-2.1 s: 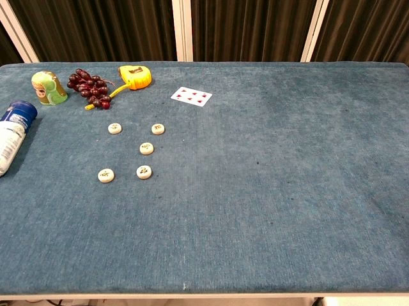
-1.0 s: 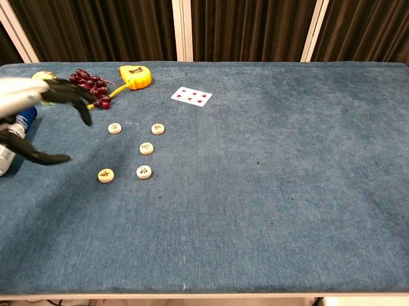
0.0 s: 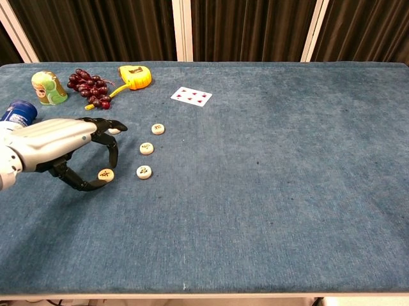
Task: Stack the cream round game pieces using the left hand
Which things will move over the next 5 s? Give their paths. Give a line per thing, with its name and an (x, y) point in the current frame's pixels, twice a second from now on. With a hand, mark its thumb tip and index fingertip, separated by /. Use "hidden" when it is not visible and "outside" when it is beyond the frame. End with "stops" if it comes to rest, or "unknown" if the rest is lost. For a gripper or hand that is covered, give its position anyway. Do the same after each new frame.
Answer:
cream round game piece with black character: (106, 175) (105, 175) (125, 149) (143, 140) (145, 143) stops
white robot hand with black fingers: (105, 182)/(114, 166) (104, 182)/(109, 168) (123, 156)/(128, 142) (141, 146)/(146, 134) (144, 149)/(148, 136) (145, 149)/(149, 137) (145, 149)/(151, 136) (150, 150)/(159, 134) (149, 175)/(161, 155) (143, 179)/(154, 162) (142, 174)/(149, 161)

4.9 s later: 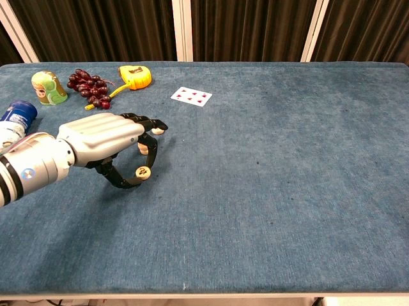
cream round game piece with black character: (143, 173) (146, 145) (145, 137) (142, 138) (142, 140) stops
cream round game piece with red character: (158, 129) (158, 129) (158, 129) (158, 129) (158, 129) (158, 129) (158, 129) (158, 129) (158, 128) (160, 110) (144, 126)
white robot hand with black fingers: (141, 180)/(148, 167) (145, 152)/(151, 139) (145, 142)/(149, 131) (141, 143)/(146, 132) (141, 144)/(147, 133) (147, 140)/(152, 129) (158, 127)/(162, 117) (159, 130)/(162, 121) (157, 131)/(160, 122) (158, 114)/(162, 105) (142, 131)/(146, 119)

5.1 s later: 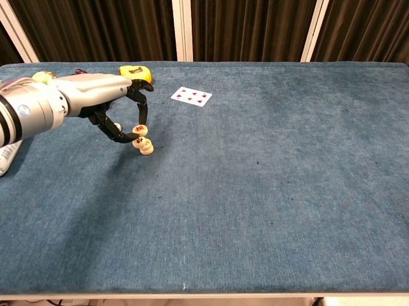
cream round game piece with red character: (140, 131) (137, 134) (138, 138) stops
cream round game piece with red character: (114, 128) (114, 128) (114, 128) (114, 128) (114, 128) (114, 128) (118, 115) (144, 123) (139, 130) (138, 132) (136, 136)
white robot hand with black fingers: (138, 136)/(142, 124) (135, 139)/(139, 128) (137, 141)/(141, 129) (124, 115)/(127, 103) (118, 129)/(121, 117) (115, 135)/(118, 124) (117, 120)/(120, 109) (142, 129)/(147, 117) (138, 136)/(142, 123) (137, 137)/(140, 125) (135, 139)/(140, 126)

